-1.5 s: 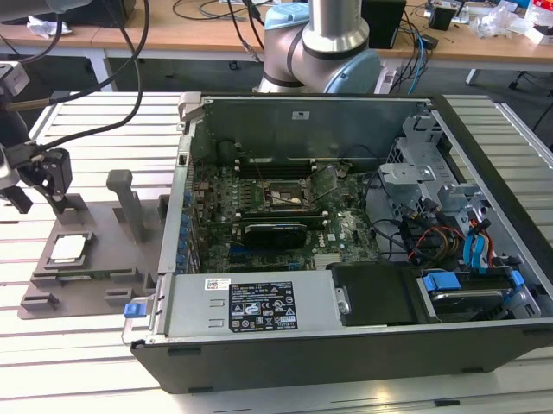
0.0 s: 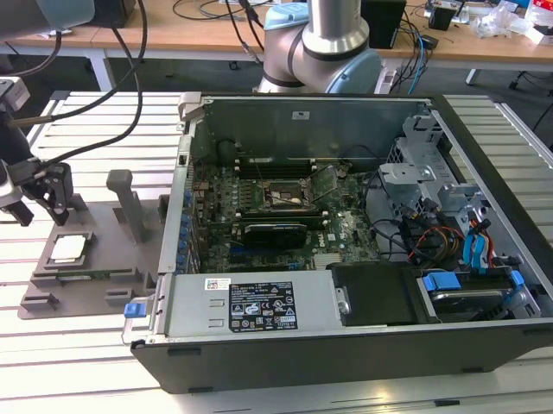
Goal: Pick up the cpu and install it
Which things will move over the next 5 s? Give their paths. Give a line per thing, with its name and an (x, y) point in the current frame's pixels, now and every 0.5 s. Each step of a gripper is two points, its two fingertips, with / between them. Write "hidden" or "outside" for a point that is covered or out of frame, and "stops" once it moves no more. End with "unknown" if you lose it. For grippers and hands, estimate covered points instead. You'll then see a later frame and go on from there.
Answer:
gripper: (64, 223)/(32, 224) (65, 226)/(32, 228) (67, 229)/(34, 231) (68, 230)/(36, 233) (69, 231)/(36, 234) (69, 232)/(37, 234) (71, 234)/(39, 237) (72, 236)/(40, 239) (73, 238)/(42, 241) (76, 241)/(45, 244) (84, 247)/(53, 249)

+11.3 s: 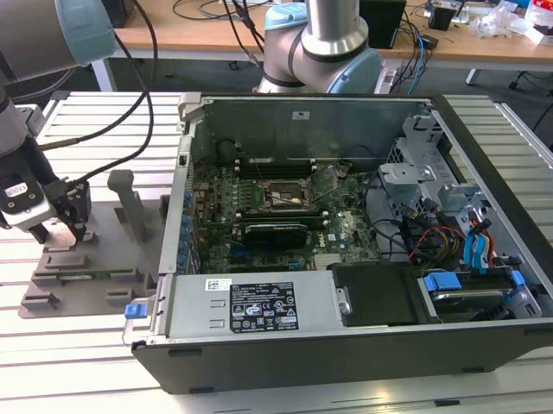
silver square CPU: (60, 236) (57, 232) (54, 229) (52, 226) (50, 224) (48, 222) (46, 219) (43, 216) (41, 212) (38, 209) (36, 205)
gripper: (81, 239)/(50, 242) (79, 235)/(47, 238) (76, 231)/(44, 234) (75, 229)/(42, 232) (72, 225)/(39, 228) (70, 222)/(37, 225) (69, 220)/(35, 223) (67, 216)/(32, 220) (65, 214)/(30, 217) (62, 210)/(27, 213) (60, 207)/(24, 210)

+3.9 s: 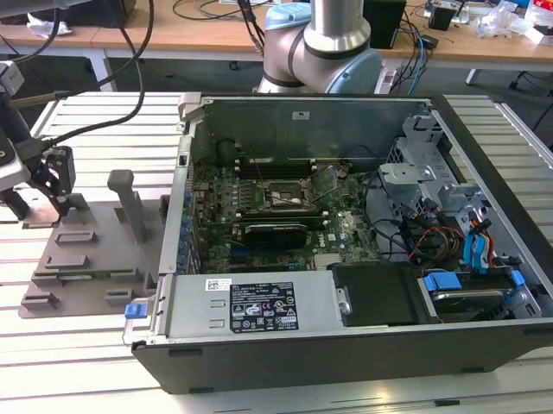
silver square CPU: (41, 213) (39, 209) (36, 206) (33, 203) (29, 198) (23, 192) (18, 185) (13, 178) (9, 172) (4, 166) (0, 158)
gripper: (65, 214)/(30, 217) (63, 211)/(28, 214) (60, 208)/(25, 211) (57, 204)/(21, 207) (54, 199)/(17, 203) (49, 193)/(11, 197) (45, 188)/(6, 191) (40, 181)/(0, 185) (36, 176)/outside (30, 169)/outside (25, 162)/outside

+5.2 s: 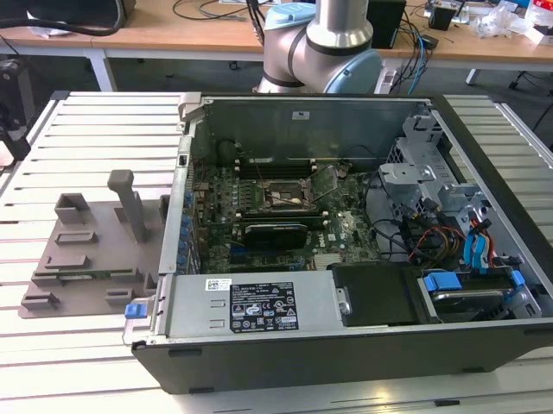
silver square CPU: (0, 155) (6, 152) (15, 150) (28, 150) (41, 149) (54, 149) (67, 149) (79, 149) (91, 148) (101, 148) (107, 148)
gripper: (23, 159)/outside (21, 157)/outside (41, 152)/outside (56, 151)/(14, 154) (69, 151)/(28, 154) (82, 151)/(41, 154) (91, 151)/(50, 154) (106, 151)/(65, 154) (117, 150)/(77, 153) (126, 150)/(85, 153) (132, 150)/(91, 153)

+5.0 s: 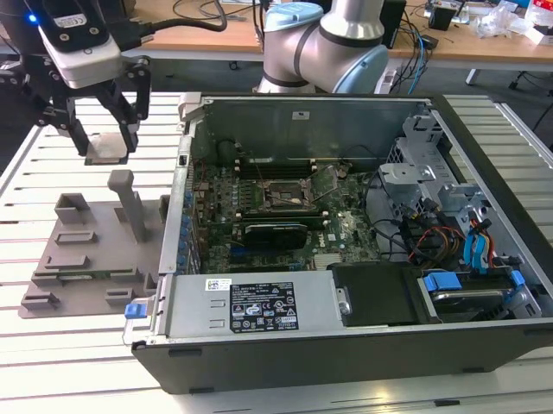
silver square CPU: (107, 148) (118, 148) (127, 148) (139, 148) (149, 148) (157, 149) (162, 151) (171, 153) (177, 154) (181, 155) (186, 156)
gripper: (132, 150)/(91, 153) (140, 150)/(100, 153) (150, 150)/(110, 153) (160, 150)/(121, 153) (172, 150)/(132, 153) (179, 151)/(140, 154) (185, 152)/(146, 155) (192, 154)/(154, 157) (198, 156)/(160, 159) (202, 157)/(164, 160) (206, 158)/(168, 160)

